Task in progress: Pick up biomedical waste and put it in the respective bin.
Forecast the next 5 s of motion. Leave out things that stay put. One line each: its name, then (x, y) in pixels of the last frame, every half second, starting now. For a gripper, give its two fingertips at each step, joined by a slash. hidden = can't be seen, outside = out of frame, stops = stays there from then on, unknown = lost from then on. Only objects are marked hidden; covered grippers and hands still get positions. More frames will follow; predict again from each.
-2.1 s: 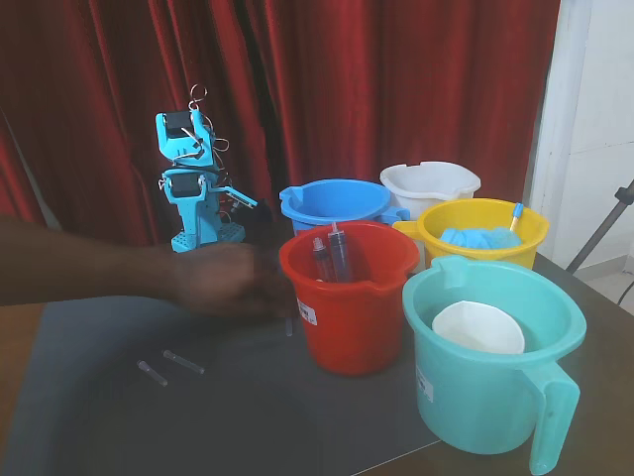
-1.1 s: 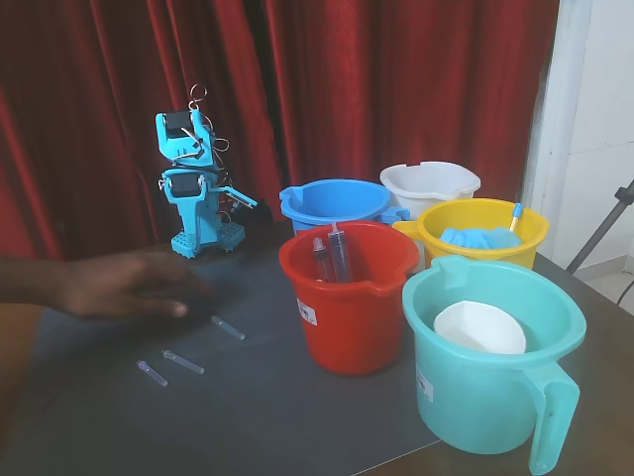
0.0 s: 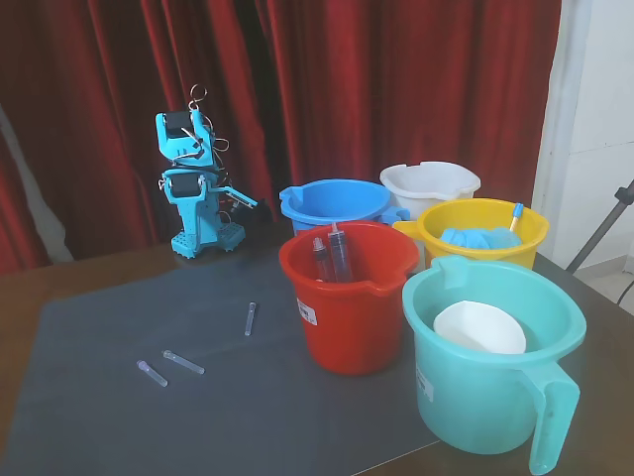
capped needle with purple hub: (152, 373) (152, 373) (152, 373) (152, 373) (156, 372) (155, 372) (154, 373) (152, 374) (148, 377) (165, 366) (166, 366)
clear capped needle: (251, 318) (251, 318) (251, 318) (251, 318) (251, 318) (251, 318) (251, 318) (258, 318) (267, 318) stops
gripper: (201, 252)/(201, 252) (201, 252)/(201, 252) (200, 252)/(200, 252) (170, 242)/(170, 242) (192, 234)/(192, 234) (228, 234)/(186, 240) (229, 235)/(188, 241) (211, 210)/(209, 210) (214, 272)/(213, 273) (206, 331)/(183, 343) (189, 347)/(166, 360)

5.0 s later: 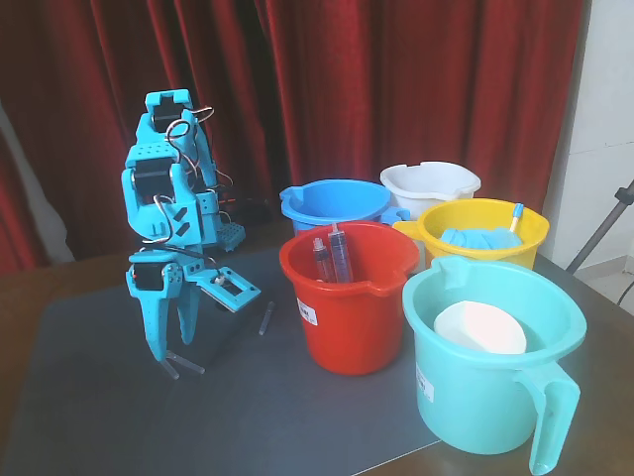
capped needle with purple hub: (166, 366) (167, 365) (167, 365) (167, 366) (161, 370) (155, 373) (150, 376) (139, 386) (122, 404) stops
clear capped needle: (183, 362) (185, 361) (185, 361) (184, 362) (179, 368) (174, 371) (171, 374) (169, 376) (167, 377) (190, 360) (219, 342)
gripper: (189, 347)/(166, 360) (191, 338)/(172, 354) (179, 347)/(165, 357) (161, 351)/(155, 356) (170, 357)/(152, 371) (184, 366)/(173, 374) (182, 378)/(176, 382) (171, 381)/(171, 381) (154, 369)/(139, 374) (180, 361)/(164, 369) (197, 358)/(184, 368)

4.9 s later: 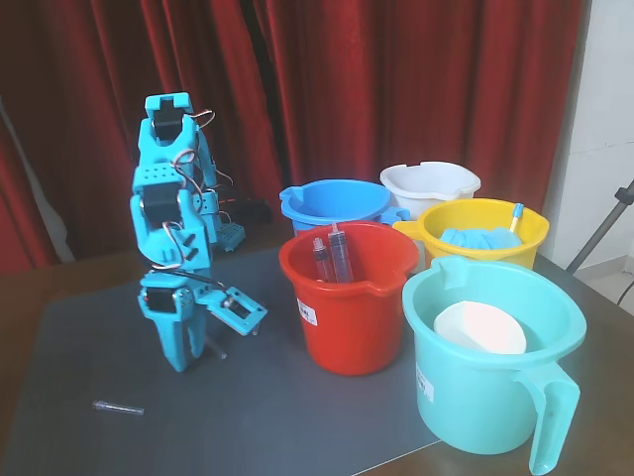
capped needle with purple hub: (119, 408) (119, 408) (119, 408) (119, 408) (119, 408) (119, 408) (119, 408) (119, 408) (121, 405) (135, 390) (165, 365)
clear capped needle: (212, 345) (249, 330) (244, 331) (247, 330) stops
red plastic mug: (350, 297) (350, 297) (366, 298) stops
teal plastic mug: (493, 359) (493, 359) (514, 363) stops
gripper: (197, 360)/(184, 370) (192, 316)/(151, 341) (249, 302)/(216, 327) (249, 304)/(218, 331) (248, 317)/(226, 337) (234, 328)/(211, 345) (160, 346)/(123, 357) (149, 385)/(116, 404) (149, 405)/(122, 427) (124, 392)/(98, 416) (133, 382)/(110, 407)

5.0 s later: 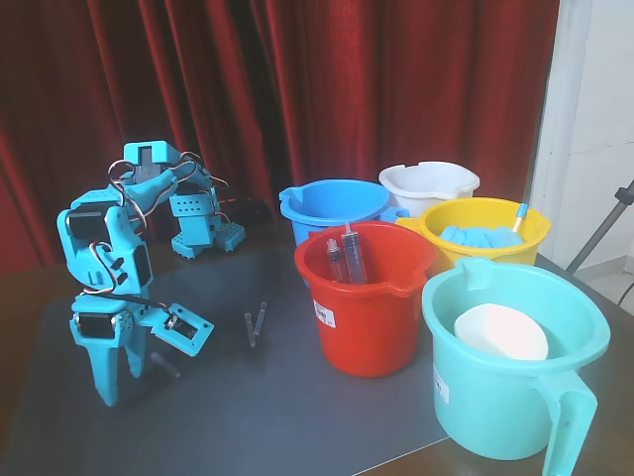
capped needle with purple hub: (165, 365) (188, 353) (211, 344) (235, 337) (235, 337) (235, 337) (235, 337) (235, 337) (232, 338) (229, 338) hidden
gripper: (133, 382)/(110, 407) (149, 354)/(126, 379) (191, 340)/(172, 363) (192, 318)/(166, 340) (232, 297)/(200, 310) (243, 304)/(209, 310) (265, 316)/(231, 325) (263, 328)/(230, 338) (254, 338)/(221, 350) (245, 355)/(211, 367) (245, 356)/(234, 360)

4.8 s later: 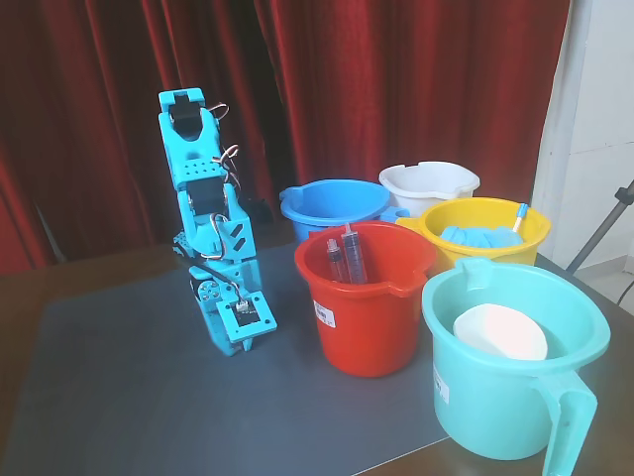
capped needle with purple hub: hidden (225, 342) (217, 345) (218, 345) (201, 307) (209, 222) (337, 128) (436, 126) hidden hidden hidden
gripper: (245, 356)/(234, 359) (247, 354)/(212, 366) (215, 353)/(179, 366) (212, 346)/(195, 352) (211, 350)/(208, 351) (196, 224)/(192, 225) (358, 106)/(356, 108) (430, 130)/(429, 132) (427, 143)/(426, 144) (422, 136)/(416, 143) (376, 98)/(366, 101)

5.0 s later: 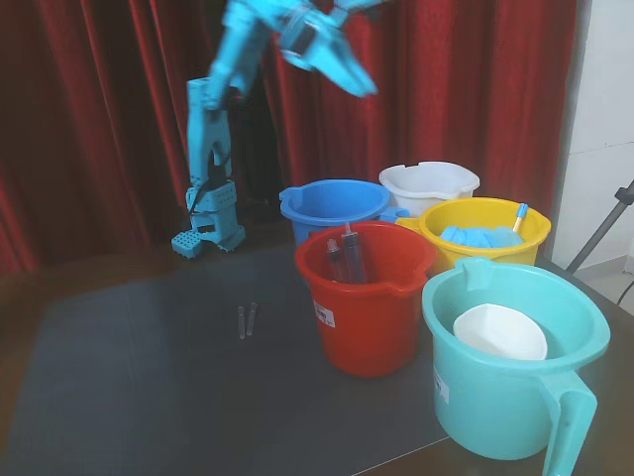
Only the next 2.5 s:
gripper: (376, 98)/(366, 101) (206, 135)/(206, 135) (195, 252)/(195, 252) (163, 261)/(163, 261) (170, 261)/(170, 261) (170, 261)/(170, 261)

